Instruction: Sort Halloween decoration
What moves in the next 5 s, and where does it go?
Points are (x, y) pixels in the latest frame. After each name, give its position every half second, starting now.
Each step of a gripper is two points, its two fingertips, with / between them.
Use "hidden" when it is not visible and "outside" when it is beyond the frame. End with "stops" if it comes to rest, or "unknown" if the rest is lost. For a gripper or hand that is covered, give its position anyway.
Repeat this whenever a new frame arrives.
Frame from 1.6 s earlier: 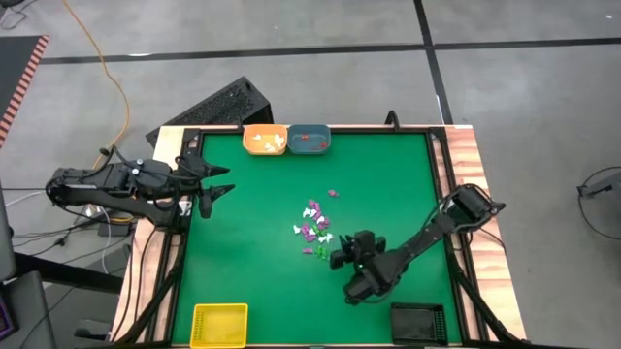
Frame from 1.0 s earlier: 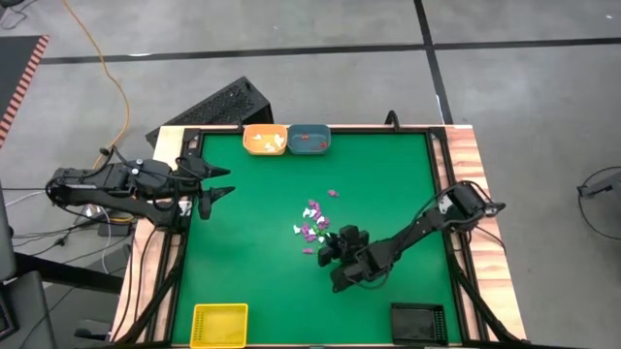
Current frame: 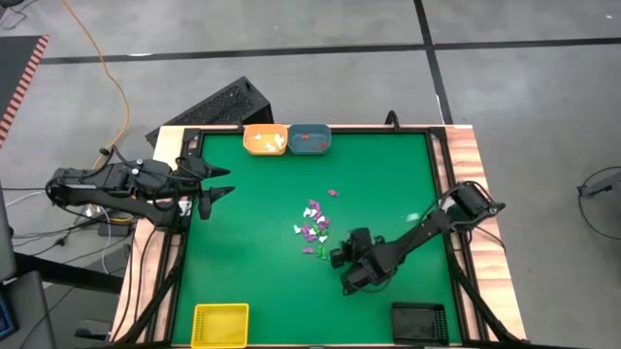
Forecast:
white ghost decoration: (412, 216) hidden hidden (434, 208) (434, 208) hidden (434, 208) (434, 208) (434, 208) (434, 208) hidden
robot's left gripper: (230, 173)/(234, 187) (231, 174)/(235, 189) (234, 176)/(236, 191) (232, 168)/(236, 181) (230, 165)/(236, 177) (238, 165)/(245, 177) (243, 164)/(251, 177) stops
robot's right gripper: (344, 243)/(350, 241) (353, 232)/(359, 230) (396, 208)/(401, 207) (398, 203)/(398, 203) (424, 201)/(424, 201) (442, 210)/(442, 210) (435, 214)/(435, 214) (441, 205)/(441, 205) (441, 199)/(441, 199) (439, 204)/(439, 204) (442, 209)/(442, 209)

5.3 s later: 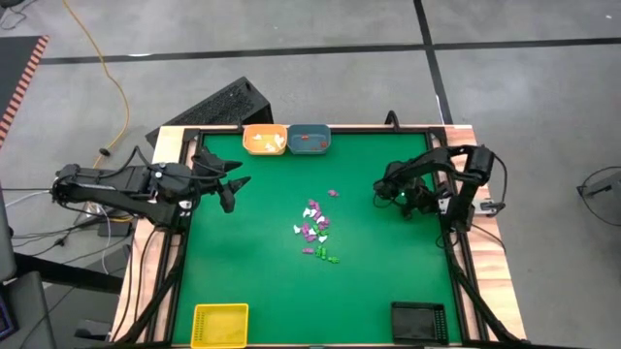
white ghost decoration: hidden (430, 210) (431, 212) (431, 212) (431, 212) (427, 215) (406, 219) (384, 219) hidden (384, 219) (384, 219)
robot's right gripper: (438, 212)/(438, 212) (426, 204)/(426, 204) (417, 197)/(417, 197) (432, 207)/(432, 207) (434, 205)/(434, 205) (435, 213)/(435, 213) (408, 220)/(408, 220) (366, 194)/(366, 194) (391, 209)/(391, 209) (383, 211)/(397, 210) (373, 214)/(389, 212)

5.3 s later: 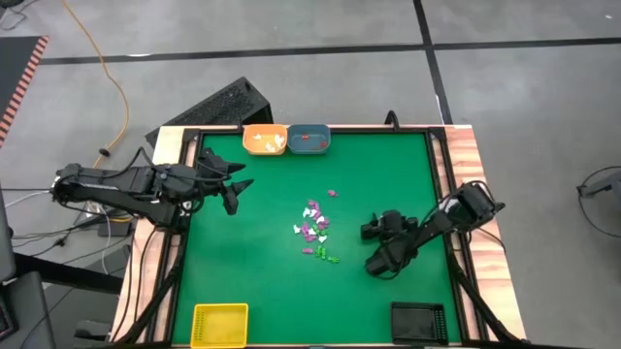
robot's left gripper: (246, 166)/(253, 179) (246, 166)/(253, 179) (245, 166)/(253, 179) (244, 166)/(252, 179) (228, 157)/(234, 169) (216, 151)/(223, 162) (213, 146)/(221, 157) stops
robot's right gripper: (372, 217)/(387, 214) (378, 216)/(382, 215) (371, 219)/(374, 219) (351, 216)/(354, 215) (319, 199)/(322, 198) (279, 168)/(281, 166) (267, 139)/(269, 137) (266, 135)/(267, 133) (276, 129)/(278, 128) (272, 131)/(278, 128) (281, 113)/(287, 107)

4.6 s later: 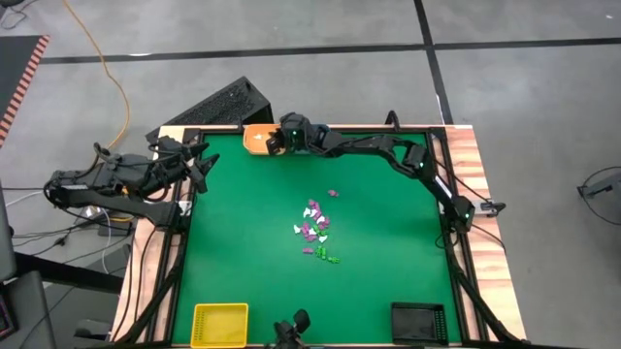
purple decoration: (333, 193) (333, 193) (333, 193) (333, 193) hidden hidden (332, 193) (321, 197) (297, 210) (273, 223) (237, 251)
robot's left gripper: (210, 144)/(219, 154) (210, 145)/(219, 155) (211, 146)/(220, 156) (212, 148)/(221, 158) (221, 153)/(231, 163) (226, 155)/(235, 165) (224, 153)/(234, 162) (224, 153)/(234, 162) (224, 153)/(234, 162) (229, 162)/(236, 172) (224, 168)/(228, 179)
robot's right gripper: (271, 132)/(277, 128) (296, 114)/(301, 107) (358, 163)/(364, 157) (332, 197)/(338, 191) (327, 193)/(332, 187) (331, 194)/(335, 187) (332, 201)/(335, 195) (335, 196)/(335, 195) (313, 194)/(314, 193) (274, 225)/(274, 224) (239, 253)/(239, 252)

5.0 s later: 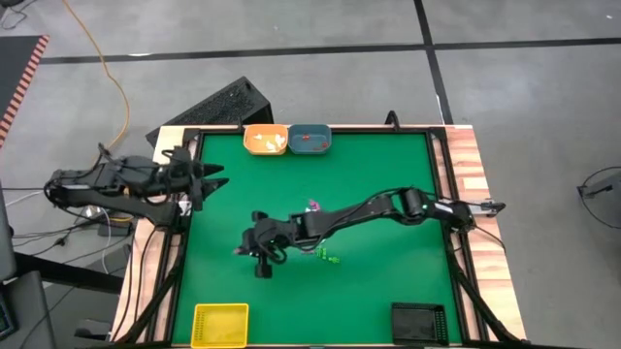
purple decoration: (237, 251) (225, 288) (225, 310) (228, 317) (232, 313) (233, 320) (234, 326) stops
robot's left gripper: (224, 168)/(228, 179) (216, 165)/(219, 174) (216, 165)/(219, 174) (216, 166)/(219, 175) (216, 165)/(219, 175) (216, 166)/(219, 175) (216, 166)/(219, 175) (216, 165)/(219, 175) (216, 163)/(219, 174) (212, 154)/(217, 164) (207, 148)/(215, 156)
robot's right gripper: (239, 253)/(239, 252) (228, 289)/(228, 288) (225, 315)/(225, 314) (230, 325)/(230, 325) (233, 317)/(231, 312) (232, 319)/(230, 310) (252, 270)/(251, 260) (321, 224)/(320, 214) (335, 239)/(336, 231) (331, 262)/(333, 255) (332, 264)/(334, 257)

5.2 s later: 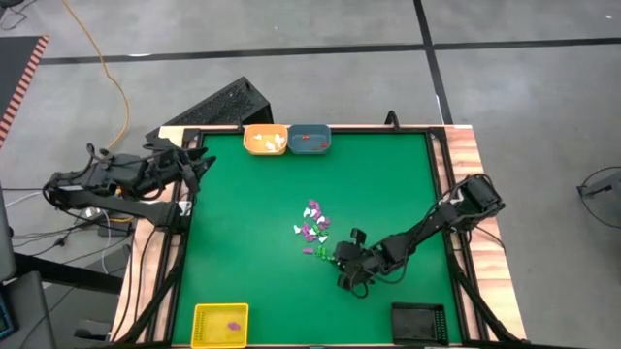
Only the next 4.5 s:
green decoration: (334, 260) (333, 257) (335, 255) (366, 285) (401, 314) (411, 325) hidden hidden hidden (410, 318)
robot's right gripper: (333, 264)/(336, 257) (335, 261)/(336, 261) (336, 257)/(336, 256) (357, 279)/(357, 279) (409, 320)/(409, 320) (418, 332)/(418, 332) (420, 323)/(420, 323) (417, 325)/(419, 320) (410, 328)/(410, 322) (359, 272)/(359, 266)

